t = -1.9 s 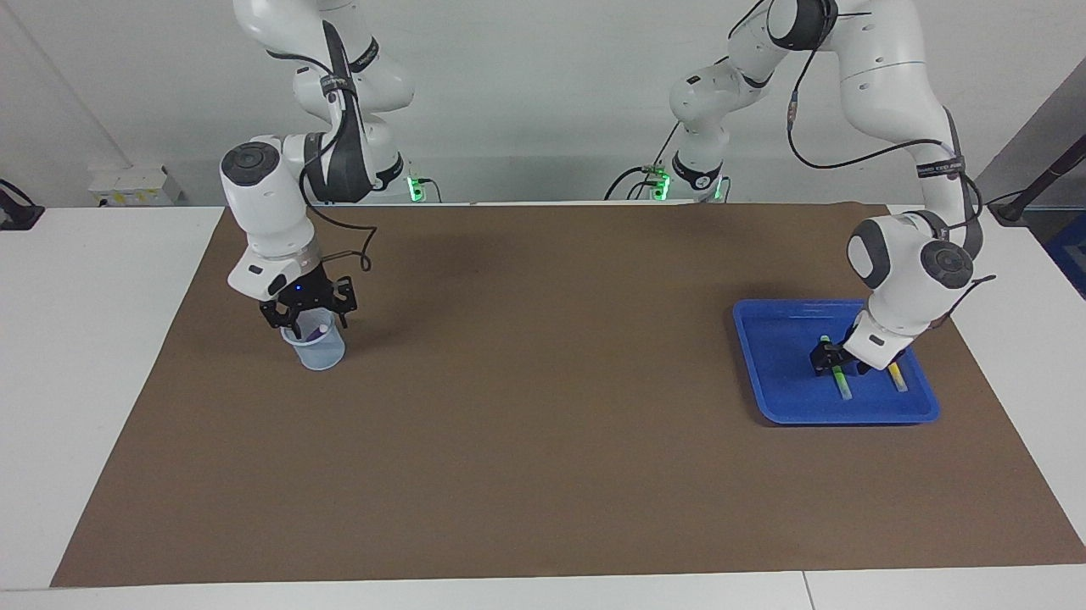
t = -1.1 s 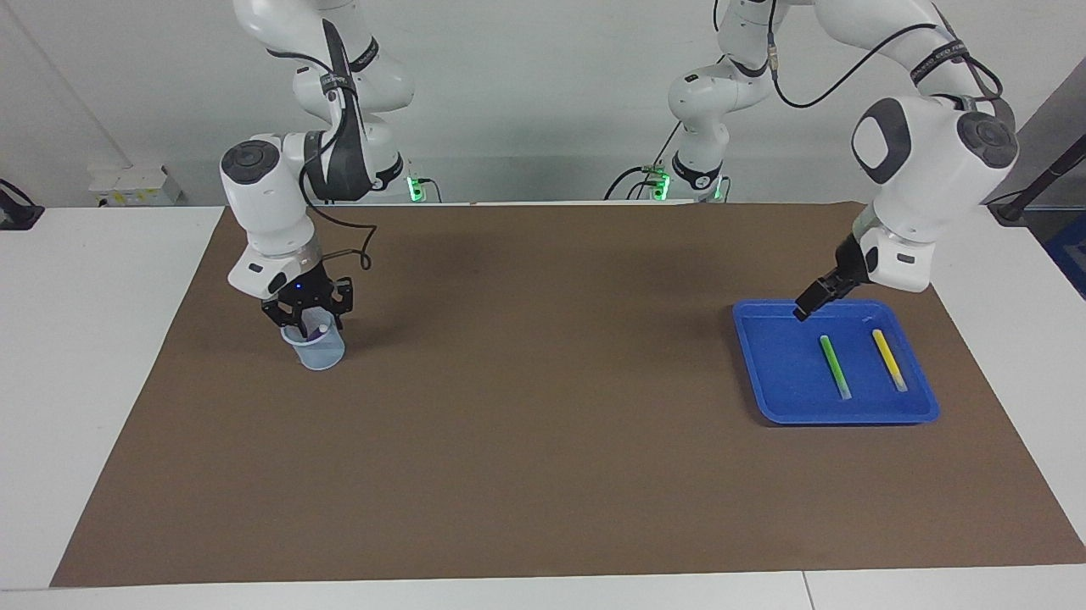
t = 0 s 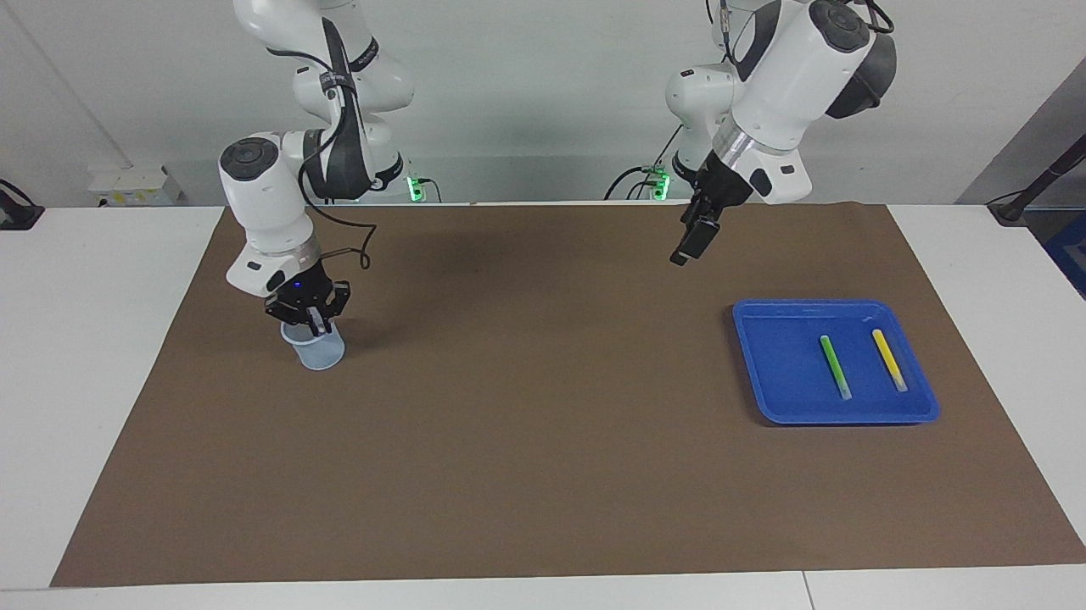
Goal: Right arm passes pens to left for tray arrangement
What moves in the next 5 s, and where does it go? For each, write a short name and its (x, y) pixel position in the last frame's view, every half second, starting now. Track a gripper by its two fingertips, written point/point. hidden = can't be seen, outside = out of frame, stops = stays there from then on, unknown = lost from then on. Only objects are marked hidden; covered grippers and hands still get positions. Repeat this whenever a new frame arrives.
purple pen: (316, 337) (314, 330) (306, 311) (293, 288) (291, 266) (332, 255) (376, 246) (428, 237) (483, 235) (532, 236) (545, 234)
robot's left gripper: (680, 262)/(688, 225) (666, 263)/(661, 223) (673, 272)/(657, 232) (679, 277)/(658, 237) (679, 277)/(657, 237) (679, 277)/(657, 237) (678, 275)/(657, 236) (678, 278)/(657, 239) (678, 278)/(657, 239) (670, 274)/(649, 236) (643, 262)/(617, 224)
robot's right gripper: (317, 333)/(328, 331) (314, 328)/(324, 325) (304, 313)/(315, 310) (288, 290)/(299, 287) (276, 266)/(288, 263) (311, 253)/(321, 253) (348, 244)/(356, 247) (397, 235)/(402, 239) (448, 234)/(451, 240) (504, 235)/(507, 241) (510, 232)/(512, 239)

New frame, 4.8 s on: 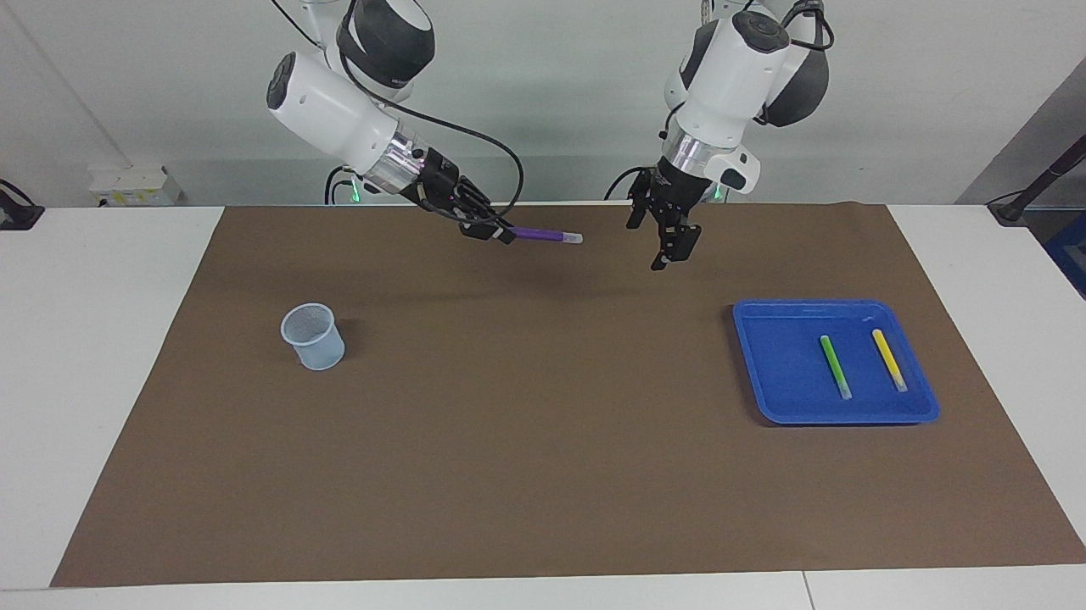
purple pen: (545, 234) (545, 234) (545, 234) (545, 234) (544, 233) (542, 231) (541, 229) (557, 231) (637, 253) (720, 267) (788, 288)
robot's left gripper: (658, 268)/(634, 230) (618, 249)/(587, 213) (576, 258)/(547, 224) (556, 250)/(535, 218) (542, 245)/(529, 221) (544, 240)/(539, 230) (543, 238)/(539, 232) (546, 238)/(544, 232) (621, 269)/(621, 262) (724, 272)/(728, 266) (779, 284)/(787, 281)
robot's right gripper: (511, 232)/(513, 239) (510, 232)/(512, 238) (510, 232)/(512, 238) (510, 232)/(512, 238) (510, 232)/(512, 238) (511, 228)/(513, 234) (510, 227)/(512, 233) (503, 217)/(512, 240) (454, 227)/(480, 245) (378, 252)/(424, 255) (314, 271)/(370, 266)

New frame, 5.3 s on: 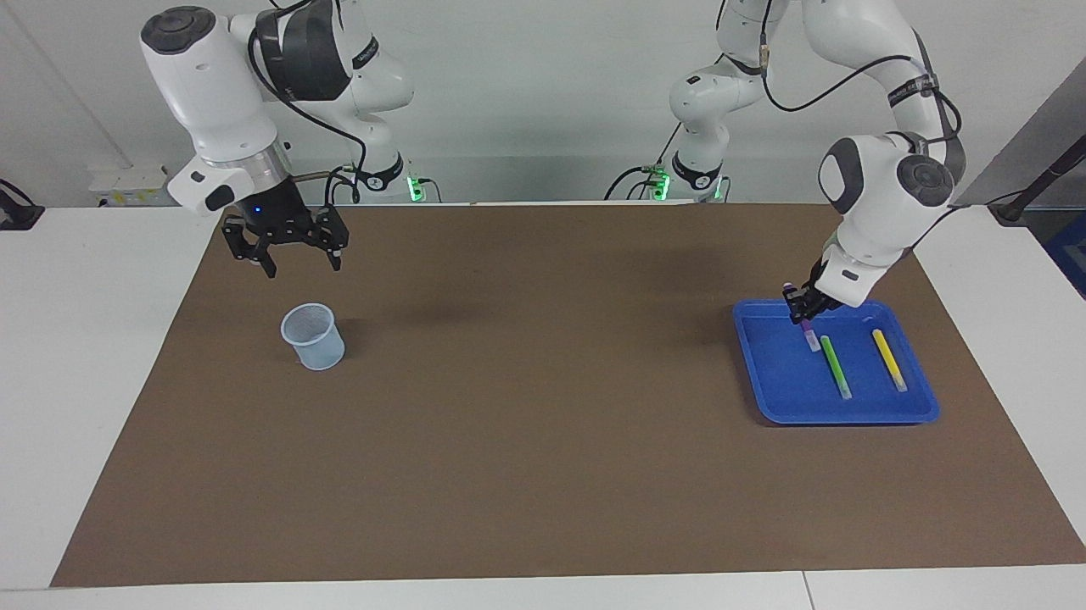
purple pen: (804, 322) (791, 352) (782, 359) stops
robot's left gripper: (796, 319)/(804, 317) (782, 356)/(790, 356) (780, 357)/(790, 356) (777, 350)/(821, 348) (804, 304)/(853, 299) (828, 242)/(881, 234) (839, 235)/(891, 228) (844, 234)/(898, 227) (837, 237)/(890, 230) (827, 239)/(879, 232) (829, 237)/(881, 230)
robot's right gripper: (277, 274)/(337, 267) (243, 268)/(306, 263) (220, 270)/(284, 265) (213, 262)/(279, 257) (214, 255)/(279, 250) (218, 251)/(283, 245) (234, 249)/(300, 241) (236, 241)/(301, 233) stops

